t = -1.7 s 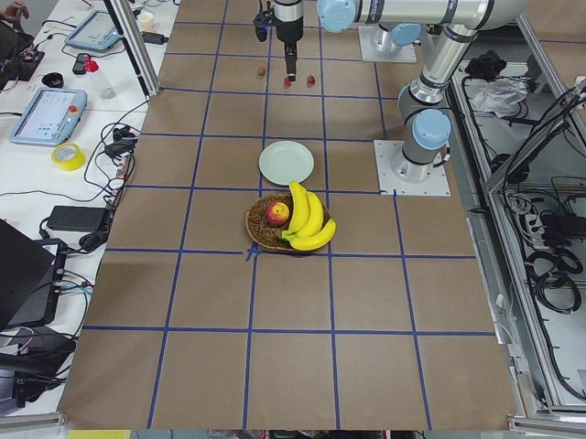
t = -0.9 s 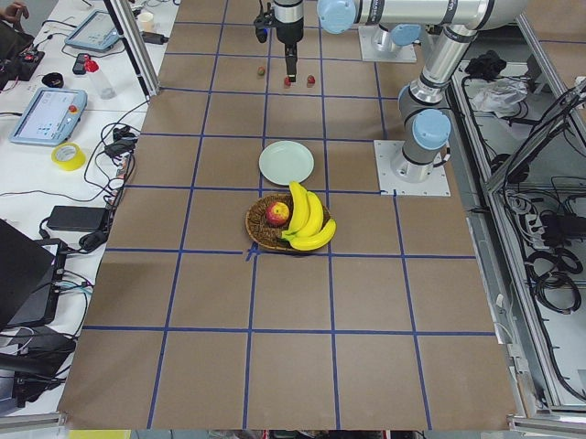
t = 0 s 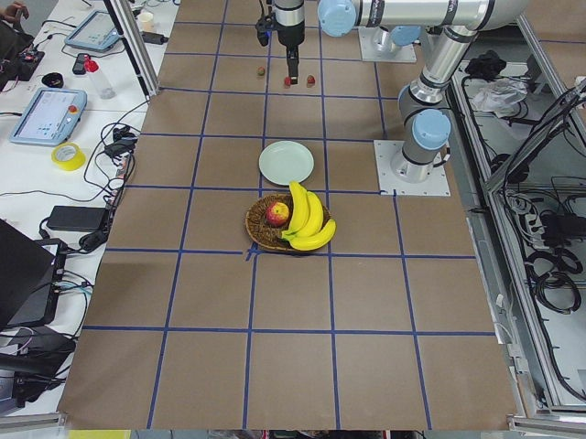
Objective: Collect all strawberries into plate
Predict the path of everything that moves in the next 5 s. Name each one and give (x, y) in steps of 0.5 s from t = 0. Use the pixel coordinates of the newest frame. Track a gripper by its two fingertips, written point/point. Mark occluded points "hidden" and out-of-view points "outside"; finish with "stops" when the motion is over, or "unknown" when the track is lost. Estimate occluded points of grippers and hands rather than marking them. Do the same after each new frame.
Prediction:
brownish-red strawberry: (261, 70) (261, 70) (261, 70) (261, 70) (261, 70) (260, 68) (260, 67) (269, 81) (278, 96) (283, 104) (284, 105)
robot's right gripper: (271, 3)/outside (261, 27)/(266, 15) (259, 56)/(264, 44) (258, 70)/(264, 59) (259, 75)/(265, 64) (261, 74)/(264, 69) (259, 71)/(262, 66) (267, 87)/(269, 82) (281, 106)/(282, 100) (283, 109)/(285, 102) (276, 99)/(279, 87)

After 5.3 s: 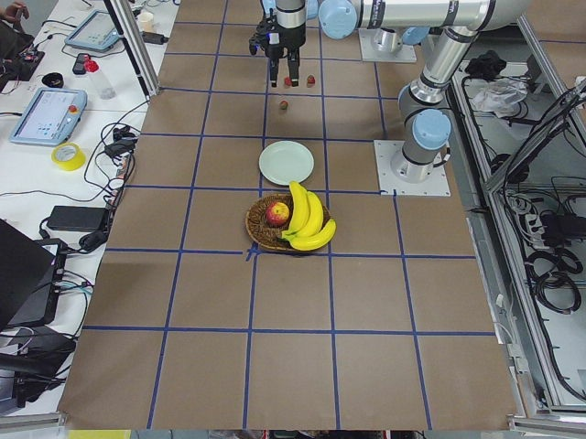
red strawberry: (287, 82) (287, 82) (287, 83) (286, 84) (282, 92) (277, 103) (277, 108) (277, 113) stops
robot's right gripper: (274, 88)/(276, 75) (284, 85)/(285, 73) (287, 85)/(287, 79) (285, 86)/(286, 81) (282, 95)/(284, 92) (272, 110)/(275, 106) (274, 115)/(277, 110) (269, 107)/(275, 97) (284, 82)/(287, 69) (300, 81)/(305, 69) (305, 85)/(308, 76)

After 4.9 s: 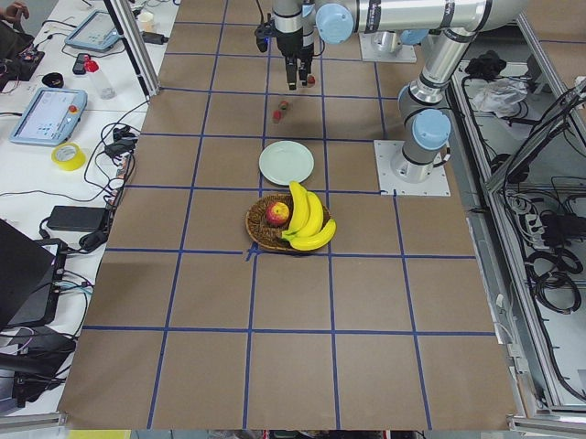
red strawberry: (310, 80) (308, 80) (304, 83) (298, 94) (292, 104) (289, 112) stops
robot's left gripper: (293, 90)/(292, 72) (290, 93)/(290, 75) (289, 94)/(289, 75) (289, 93)/(289, 75) (289, 94)/(289, 75) (290, 93)/(290, 75) (289, 94)/(289, 76) (290, 94)/(290, 76) (291, 96)/(290, 78) (290, 101)/(289, 83) (288, 105)/(289, 88)
robot's right gripper: (304, 85)/(309, 74) (306, 83)/(307, 80) (298, 84)/(299, 82) (289, 96)/(291, 93) (284, 109)/(286, 106) (284, 114)/(286, 111) (283, 114)/(286, 111) (282, 112)/(290, 103) (280, 91)/(289, 80) (272, 49)/(281, 40) (270, 5)/outside

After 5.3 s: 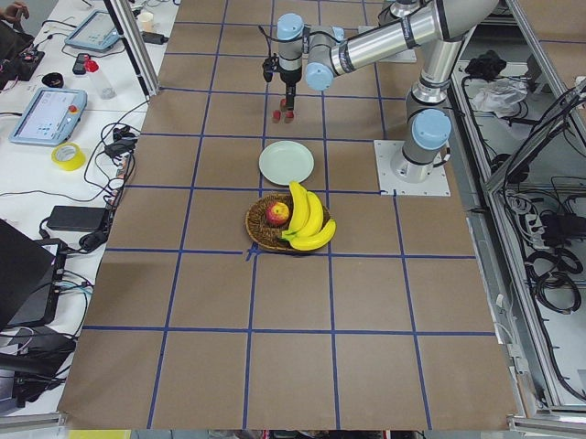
red strawberry: (289, 114) (289, 114) (289, 114) (289, 113) (288, 112) (289, 115) (291, 125) (292, 142) (291, 164) (291, 172) (290, 178)
robot's left gripper: (290, 109)/(291, 92) (293, 113)/(294, 97) (292, 118)/(294, 102) (292, 122)/(294, 109) (291, 118)/(292, 113) (290, 115)/(291, 110) (294, 126)/(295, 121) (298, 158)/(299, 152) (295, 167)/(295, 161) (289, 163)/(288, 146) (280, 125)/(278, 105)

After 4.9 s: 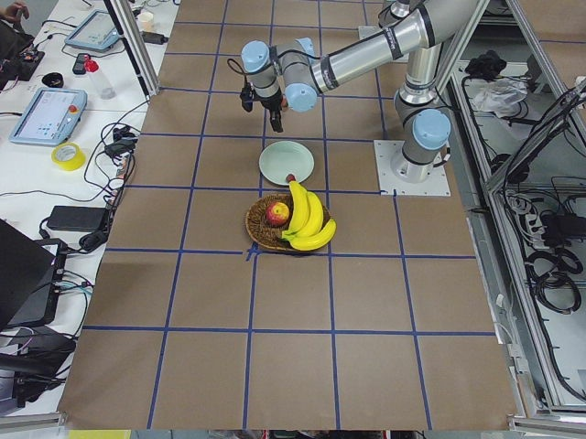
red strawberry: hidden (277, 115) (277, 115) (276, 115) (275, 116) (276, 119) (283, 134) (290, 150) (292, 156) (292, 162) (293, 167)
robot's left gripper: (281, 136)/(281, 116) (280, 112)/(276, 93) (285, 119)/(276, 102) (284, 124)/(273, 109) (279, 122)/(274, 114) (275, 122)/(272, 115) (281, 138)/(279, 131) (294, 156)/(292, 148) (295, 159)/(293, 149) (288, 144)/(284, 126) (280, 112)/(270, 97)

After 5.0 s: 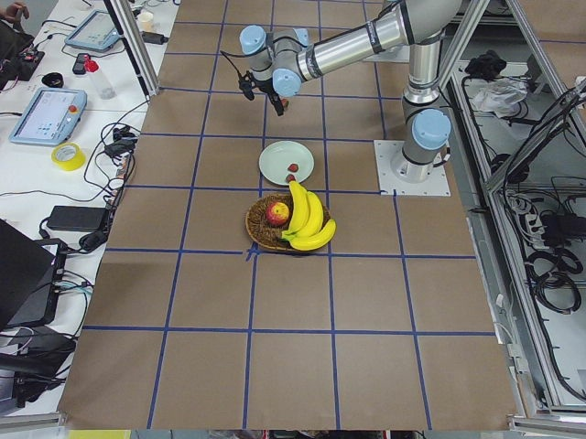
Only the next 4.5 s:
brownish-red strawberry: (284, 105) (284, 105) (284, 105) (283, 104) (281, 103) (280, 106) (279, 134) (287, 144) (294, 153) (298, 155)
robot's left gripper: (280, 112)/(270, 97) (281, 107)/(269, 94) (287, 109)/(275, 97) (287, 108)/(280, 100) (282, 106)/(278, 101) (280, 111)/(277, 106) (279, 136)/(278, 130) (287, 149)/(284, 141) (284, 141)/(279, 124) (275, 99)/(272, 81)

